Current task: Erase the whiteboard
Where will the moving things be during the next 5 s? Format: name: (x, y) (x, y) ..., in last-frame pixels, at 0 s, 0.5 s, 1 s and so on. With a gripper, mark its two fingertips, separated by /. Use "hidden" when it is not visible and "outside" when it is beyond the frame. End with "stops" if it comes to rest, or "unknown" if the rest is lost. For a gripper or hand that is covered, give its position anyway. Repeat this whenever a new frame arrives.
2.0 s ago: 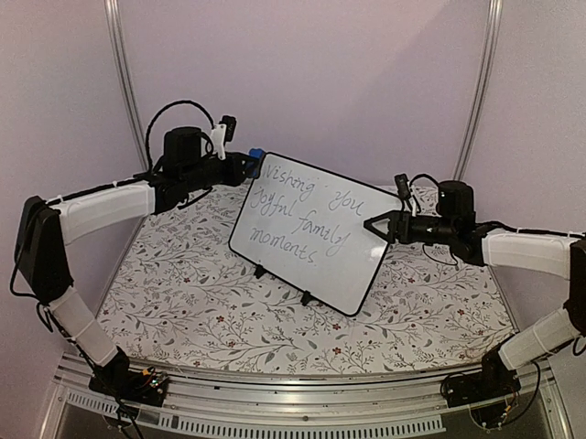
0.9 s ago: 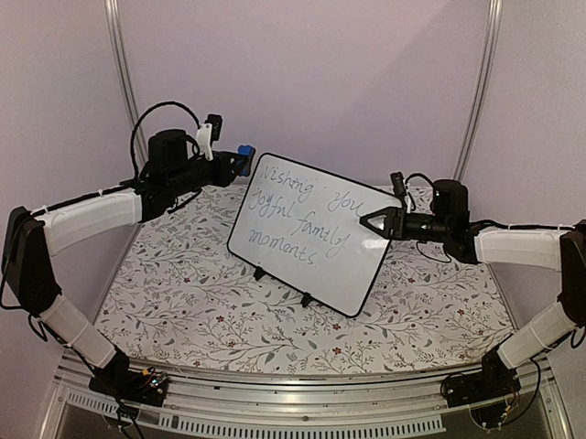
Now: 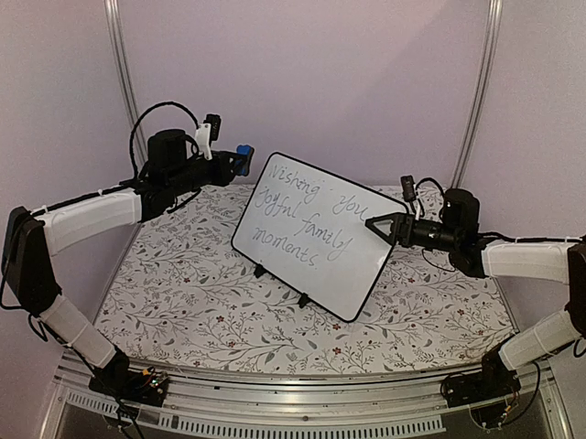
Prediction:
blue eraser: (244, 160) (244, 160) (244, 161) (246, 165) (239, 172) (231, 186) (225, 196) (224, 191) (226, 194) (231, 213) (232, 209)
black-framed whiteboard: (317, 231) (318, 232) (313, 232) (305, 242) (297, 251) stops
robot's left gripper: (239, 158)/(243, 158) (239, 158)/(243, 158) (239, 159)/(243, 159) (240, 161)/(245, 161) (238, 170)/(243, 171) (226, 183)/(231, 184) (220, 193)/(225, 194) (219, 189)/(224, 189) (223, 192)/(228, 192) (231, 212)/(236, 212) (225, 194)/(230, 194)
robot's right gripper: (367, 222)/(376, 222) (372, 219)/(377, 219) (374, 222)/(374, 222) (370, 219)/(370, 219) (360, 227)/(361, 228) stops

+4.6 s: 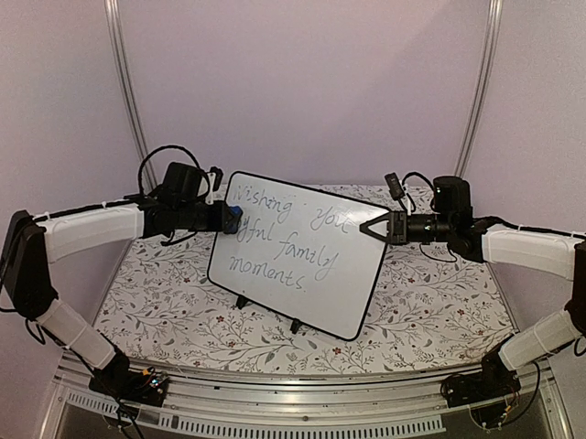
blue eraser: (233, 219) (231, 205) (230, 191) (226, 196) (221, 199) (220, 198) (220, 198) (224, 188) (232, 190) (233, 195) (236, 202)
robot's left gripper: (228, 217)/(233, 217) (229, 190)/(234, 190) (228, 191)/(232, 190) (220, 188)/(225, 187) (218, 198)/(223, 198) (215, 196)/(220, 195) (216, 196)/(221, 195) (220, 187)/(224, 187) (229, 188)/(233, 188) (229, 193)/(234, 193) (234, 202)/(238, 202)
robot's right gripper: (362, 229)/(362, 229) (362, 229)/(362, 229) (360, 231)/(366, 230) (377, 149)/(388, 150) (328, 190)/(338, 190) (313, 192)/(321, 192) (316, 202)/(318, 202) (317, 203)/(318, 203) stops

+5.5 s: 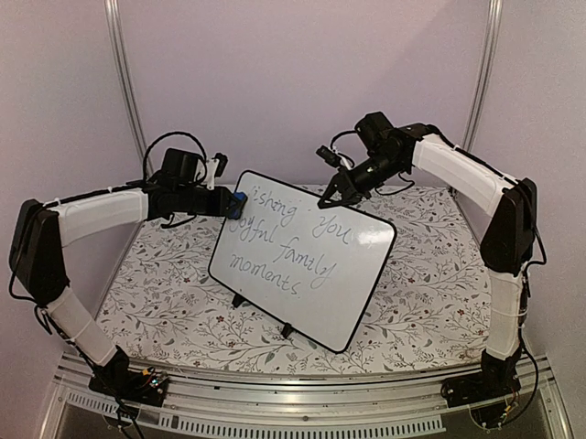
blue eraser: (236, 206) (241, 189) (237, 202) (239, 199) (243, 190) (238, 213) (247, 193) (248, 197) (247, 206) (252, 186) (247, 206)
robot's left gripper: (234, 203)/(238, 204) (237, 186)/(242, 186) (236, 197)/(240, 196) (233, 210)/(238, 209) (241, 188)/(245, 188) (236, 212)/(241, 212) (244, 193)/(248, 192) (247, 189)/(252, 189) (243, 207)/(247, 206) (251, 182)/(255, 181) (243, 209)/(248, 208)

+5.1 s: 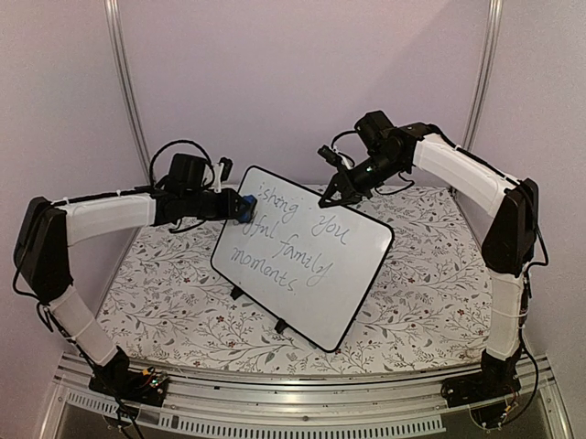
blue eraser: (246, 209) (253, 191) (249, 209) (250, 211) (252, 213) (258, 192) (251, 212) (258, 197) (257, 209) (260, 202) (260, 203)
robot's left gripper: (244, 207)/(248, 206) (251, 190)/(255, 189) (247, 207)/(251, 206) (255, 190)/(260, 189) (249, 211)/(254, 210) (256, 189)/(260, 189) (249, 212)/(254, 211) (256, 194)/(260, 194) (254, 211)/(258, 210) (258, 201)/(262, 200) (258, 201)/(262, 201)

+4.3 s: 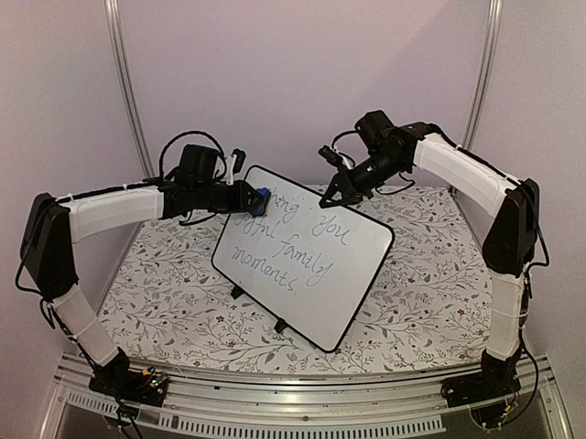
blue eraser: (260, 202) (260, 203) (259, 206) (258, 213) (259, 210) (258, 215) (266, 198) (267, 204) (268, 207) (270, 202) (263, 221)
robot's left gripper: (257, 201)/(262, 200) (258, 201)/(262, 201) (257, 204)/(261, 203) (256, 212)/(260, 212) (260, 199)/(264, 199) (258, 207)/(263, 207) (262, 201)/(266, 200) (266, 196)/(270, 196) (267, 203)/(271, 203) (266, 203)/(270, 203) (261, 221)/(265, 220)

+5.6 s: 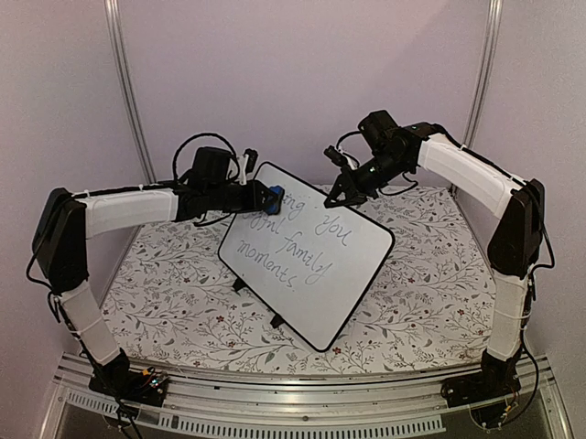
blue eraser: (273, 200) (267, 219) (279, 192) (271, 215) (280, 197) (271, 222) (282, 197) (276, 217) (284, 203) (283, 214) (289, 207)
robot's left gripper: (271, 199)/(275, 198) (265, 218)/(270, 218) (277, 190)/(281, 190) (269, 215)/(273, 215) (279, 195)/(283, 194) (269, 222)/(273, 222) (281, 195)/(285, 195) (274, 217)/(278, 217) (282, 202)/(287, 202) (281, 213)/(285, 213) (286, 210)/(290, 209)

